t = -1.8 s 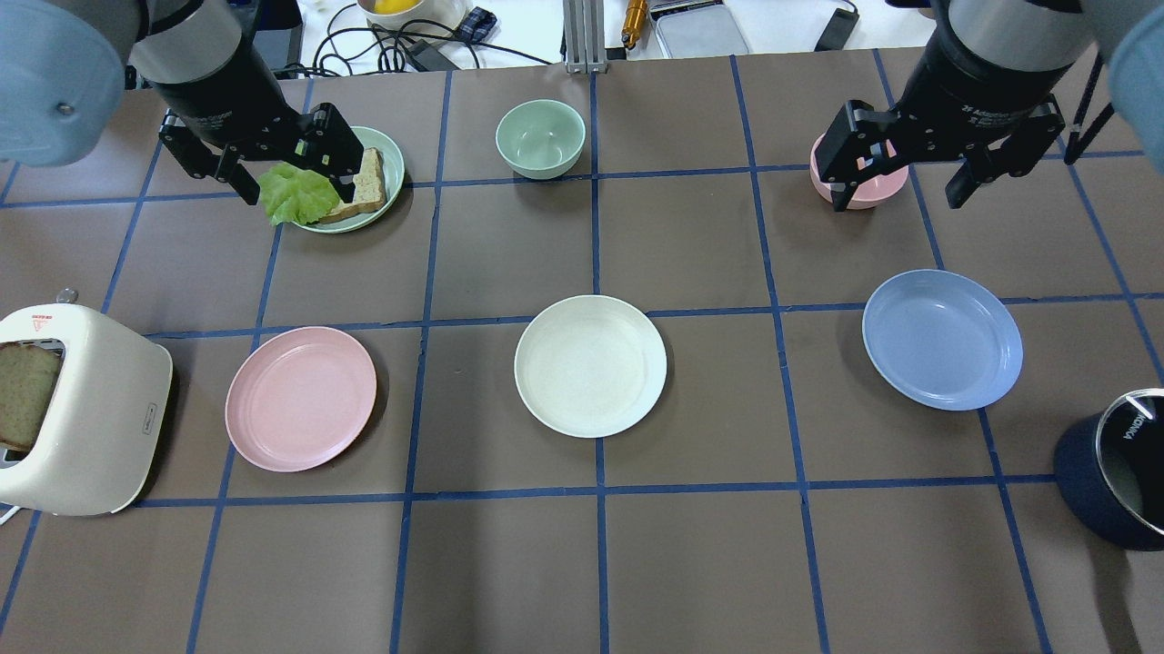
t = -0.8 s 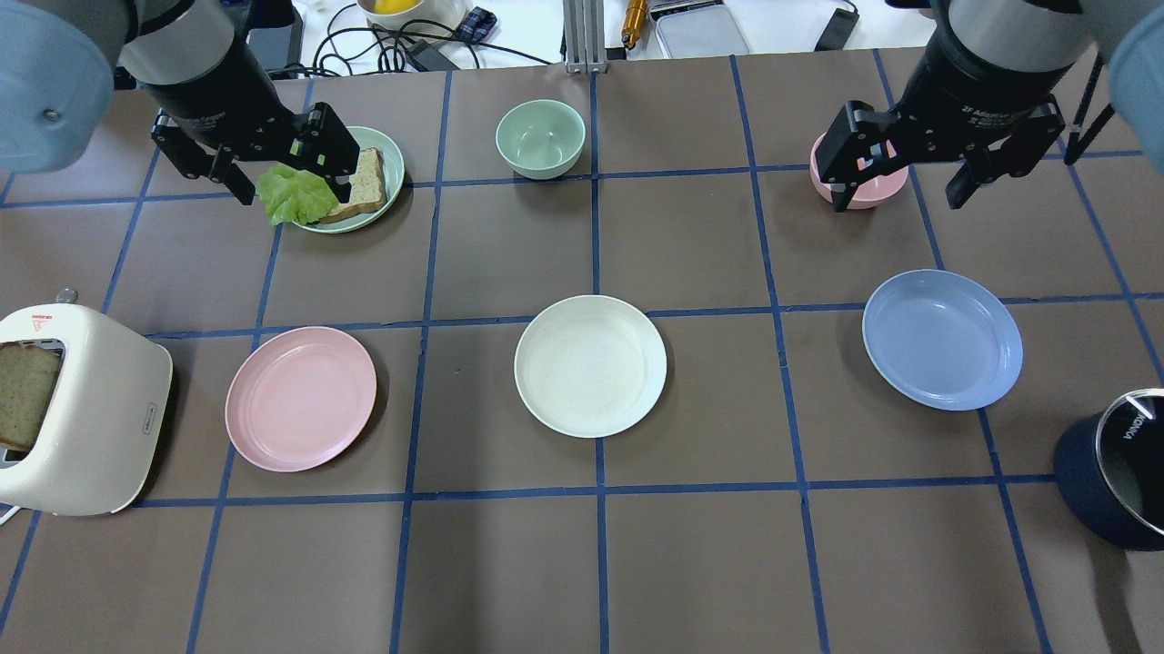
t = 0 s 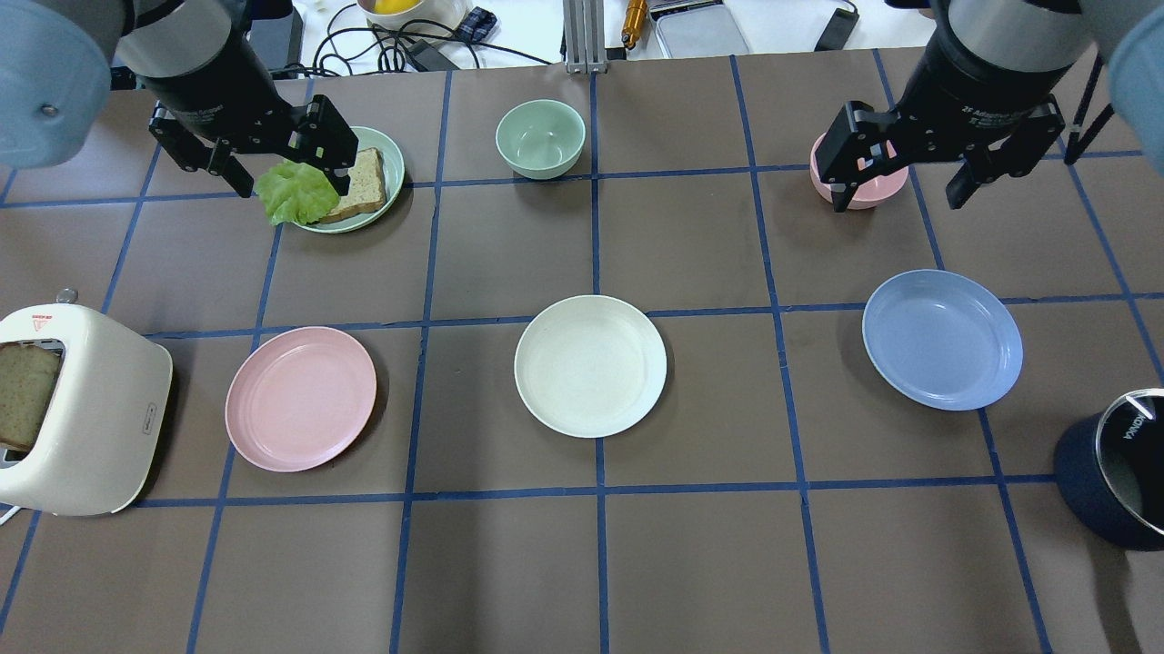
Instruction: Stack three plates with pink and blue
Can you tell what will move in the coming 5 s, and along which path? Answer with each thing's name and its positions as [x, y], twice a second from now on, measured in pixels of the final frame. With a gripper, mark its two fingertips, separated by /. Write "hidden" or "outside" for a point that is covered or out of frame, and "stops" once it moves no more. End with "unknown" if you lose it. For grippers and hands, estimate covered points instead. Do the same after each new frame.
robot's left gripper: [254, 190]/[342, 188] [242, 183]/[333, 181] [240, 180]/[330, 178] [242, 175]/[332, 174] [240, 168]/[331, 167] [247, 177]/[337, 178] [251, 182]/[340, 182] [280, 238]/[362, 236] [301, 279]/[381, 281] [323, 319]/[397, 321] [340, 358]/[403, 358]

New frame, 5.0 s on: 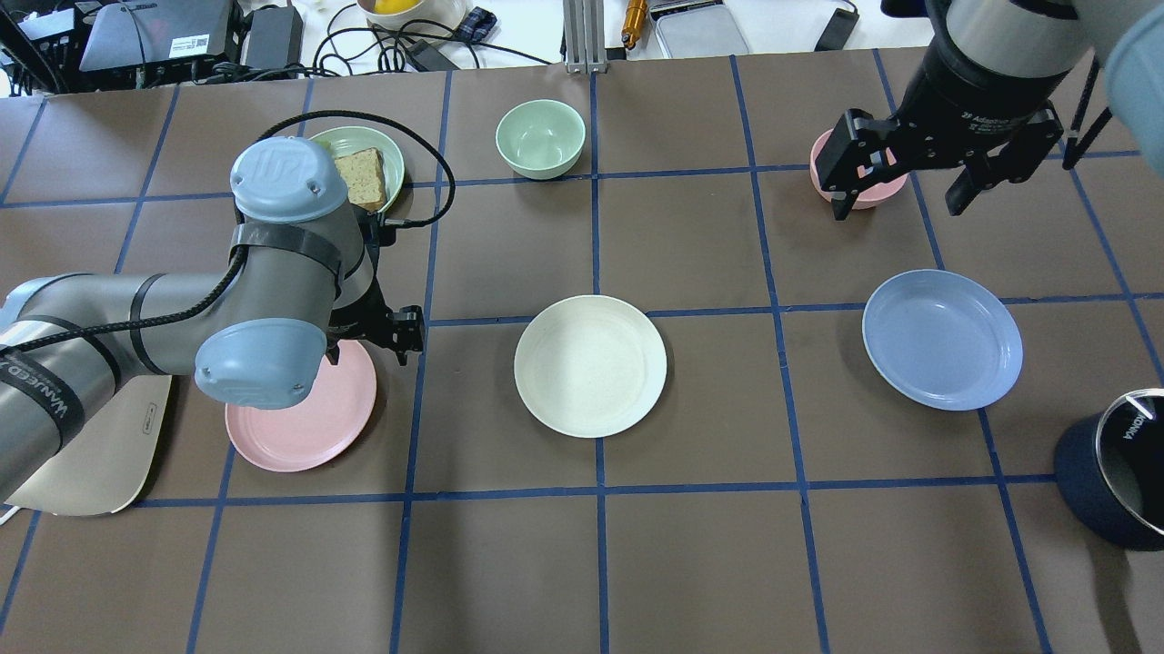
pink plate: [300, 398] [300, 398] [300, 398] [300, 398] [300, 398] [298, 398] [288, 395] [327, 371] [394, 334] [456, 305] [507, 331]
robot's left gripper: [339, 356]/[402, 356] [346, 381]/[405, 382] [339, 390]/[396, 391] [345, 394]/[396, 393] [351, 390]/[395, 389] [356, 389]/[388, 389] [361, 389]/[363, 389] [377, 374]/[380, 375] [447, 329]/[449, 329] [531, 335]/[533, 335] [599, 361]/[602, 362]

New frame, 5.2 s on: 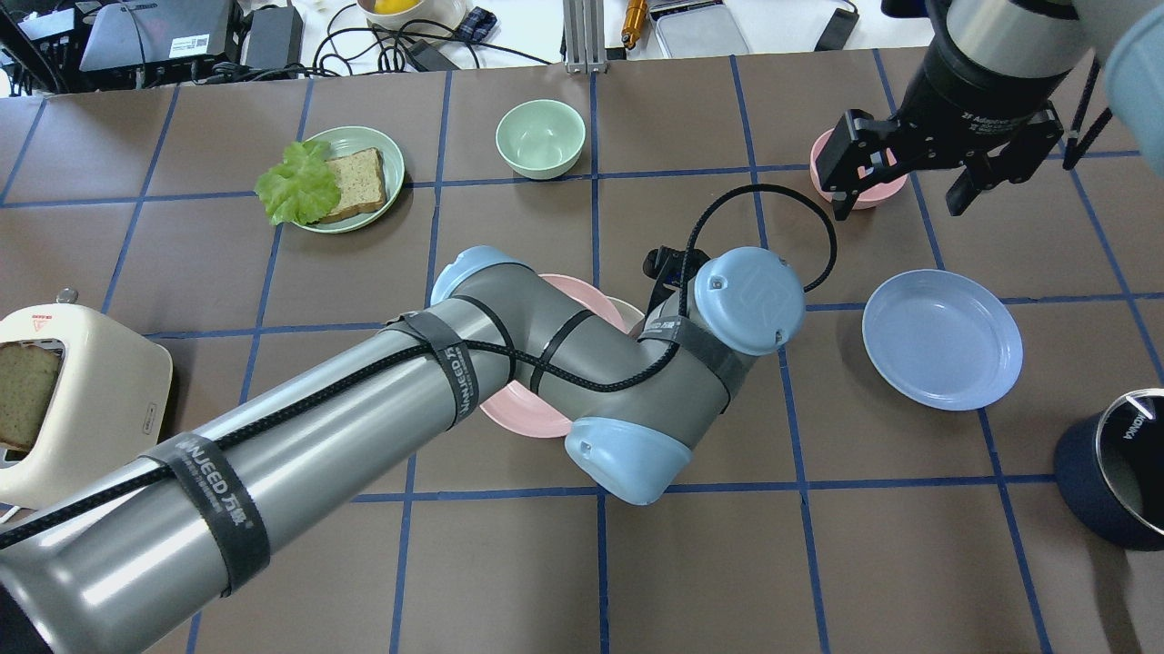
pink plate: [549, 356] [579, 373] [584, 371] stops
robot's left gripper: [622, 372]/[624, 373] [648, 385]/[650, 386] [668, 382]/[670, 383] [664, 380]/[666, 380] [654, 376]/[656, 377] [650, 370]/[655, 372] [645, 341]/[680, 352] [623, 298]/[673, 314] [559, 235]/[630, 258] [479, 186]/[559, 208] [396, 150]/[482, 169]
robot's right gripper: [842, 210]/[947, 207] [842, 209]/[947, 206] [844, 208]/[948, 203] [861, 199]/[965, 194] [948, 187]/[1047, 182] [989, 191]/[1079, 180] [997, 223]/[1072, 212] [1012, 266]/[1075, 259] [1006, 305]/[1063, 296] [1007, 324]/[1037, 320] [1008, 332]/[1015, 331]

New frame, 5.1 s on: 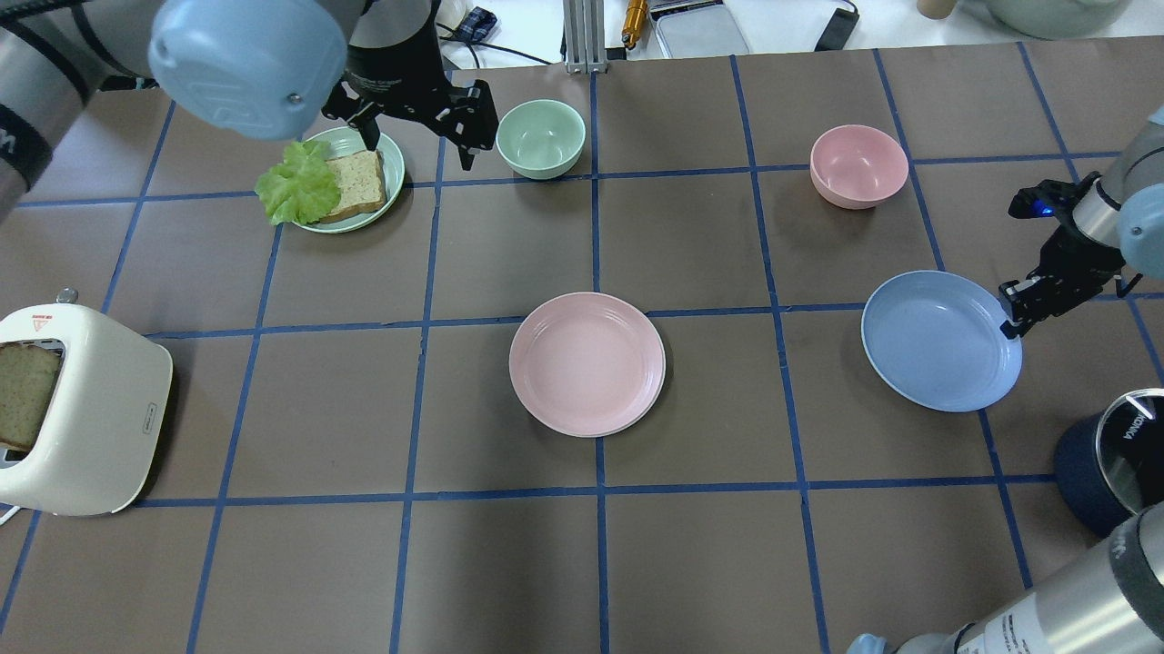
blue plate: [942, 340] [932, 315] [868, 279] [752, 289] [624, 311] [590, 347] [586, 359] stops
robot's left gripper: [379, 144]/[466, 162] [324, 133]/[413, 146] [285, 130]/[375, 142] [263, 135]/[356, 147] [253, 135]/[347, 146] [250, 137]/[343, 147] [252, 144]/[344, 154] [257, 154]/[347, 163] [255, 153]/[346, 163] [255, 166]/[346, 177] [255, 168]/[345, 179]
robot's right gripper: [1008, 332]/[1014, 331] [1007, 305]/[1009, 305] [949, 264]/[952, 264] [816, 261]/[819, 261] [690, 295]/[693, 295] [662, 334]/[664, 334] [647, 334]/[674, 330] [660, 232]/[726, 220] [732, 117]/[814, 105] [820, 100]/[916, 90] [822, 131]/[918, 120]

